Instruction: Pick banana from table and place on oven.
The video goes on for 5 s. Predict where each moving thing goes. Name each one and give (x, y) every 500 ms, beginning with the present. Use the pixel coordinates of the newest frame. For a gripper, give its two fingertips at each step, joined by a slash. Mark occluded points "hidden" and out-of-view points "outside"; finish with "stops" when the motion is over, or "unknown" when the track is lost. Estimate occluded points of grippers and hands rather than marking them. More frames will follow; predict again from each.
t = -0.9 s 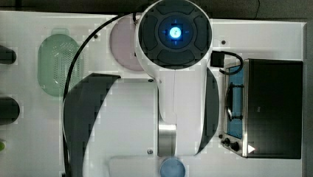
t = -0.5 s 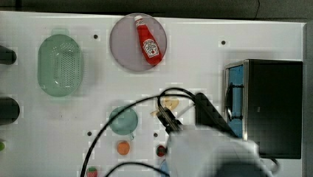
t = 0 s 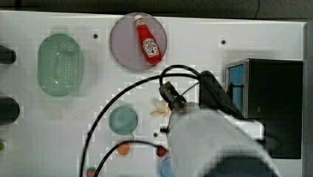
peeled toy banana: (165, 107) (165, 107) hidden hidden hidden hidden hidden hidden (229, 70) hidden hidden
gripper: (193, 124)/(172, 94) (180, 116)/(165, 96) (169, 113)/(155, 96) (168, 118)/(155, 103) (162, 114)/(153, 104) (159, 112)/(154, 106) (161, 111)/(155, 105) (181, 97)/(173, 85) (247, 90)/(240, 82) (285, 111)/(277, 104) (298, 122)/(280, 108)

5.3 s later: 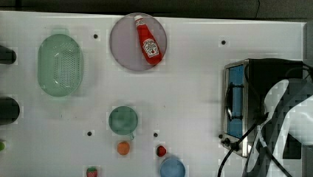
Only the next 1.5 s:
gripper: (301, 118)/(277, 101) (291, 119)/(263, 100) (212, 103)/(185, 76) (150, 106)/(127, 81)

